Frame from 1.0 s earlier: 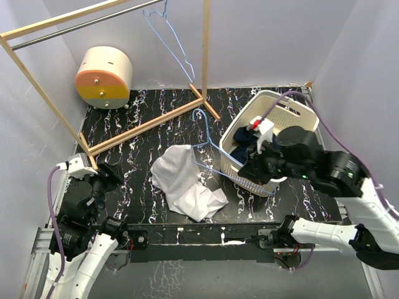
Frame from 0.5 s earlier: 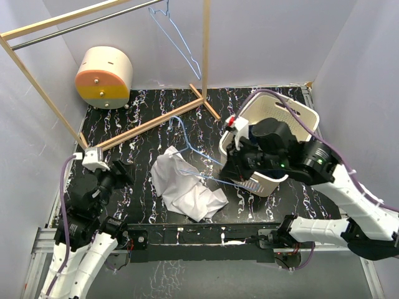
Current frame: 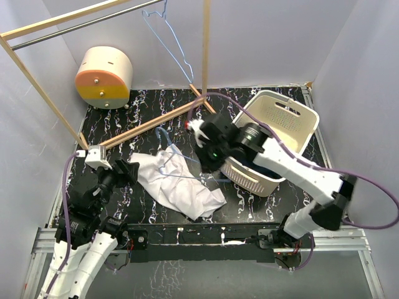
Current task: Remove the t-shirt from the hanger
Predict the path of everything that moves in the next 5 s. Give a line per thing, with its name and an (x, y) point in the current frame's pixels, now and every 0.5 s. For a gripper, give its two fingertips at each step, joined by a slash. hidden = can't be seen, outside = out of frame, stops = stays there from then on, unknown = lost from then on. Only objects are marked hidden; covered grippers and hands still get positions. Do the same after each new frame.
white t-shirt: (176, 183) (176, 183) (176, 183) (176, 183) (176, 183) (176, 183) (176, 183) (176, 183) (176, 183) (176, 183) (181, 172)
blue wire hanger: (185, 164) (209, 153) (161, 71) (151, 48) (144, 39) (144, 40) (145, 39) (150, 49) (148, 48) stops
robot's right gripper: (202, 171)/(203, 170) (226, 166)/(228, 165) (175, 91)/(176, 90) (163, 70)/(164, 69) (153, 65)/(154, 64) (153, 62)/(155, 62) (153, 61)/(155, 60) (159, 103)/(170, 96) (171, 190)/(183, 176) (167, 194)/(181, 181) (176, 178)/(178, 177)

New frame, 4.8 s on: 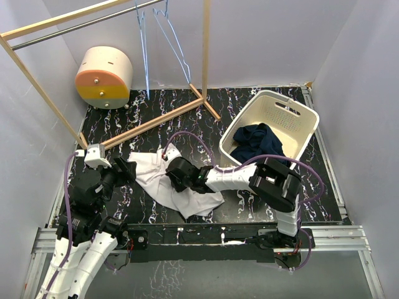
white t-shirt: (175, 183) (189, 156) (277, 91) (291, 136) (289, 126) (266, 113) (254, 126) (268, 113) (273, 122) (264, 143) (256, 155)
robot's right gripper: (173, 184)/(174, 183) (202, 125)/(203, 125) (303, 66)/(305, 67) (328, 80)/(330, 81) (278, 77)/(280, 77) (292, 49)/(295, 50) (267, 132)/(269, 133) (286, 79)/(288, 80) (316, 75)/(318, 76) (260, 121)/(262, 121) (245, 148)/(251, 149)

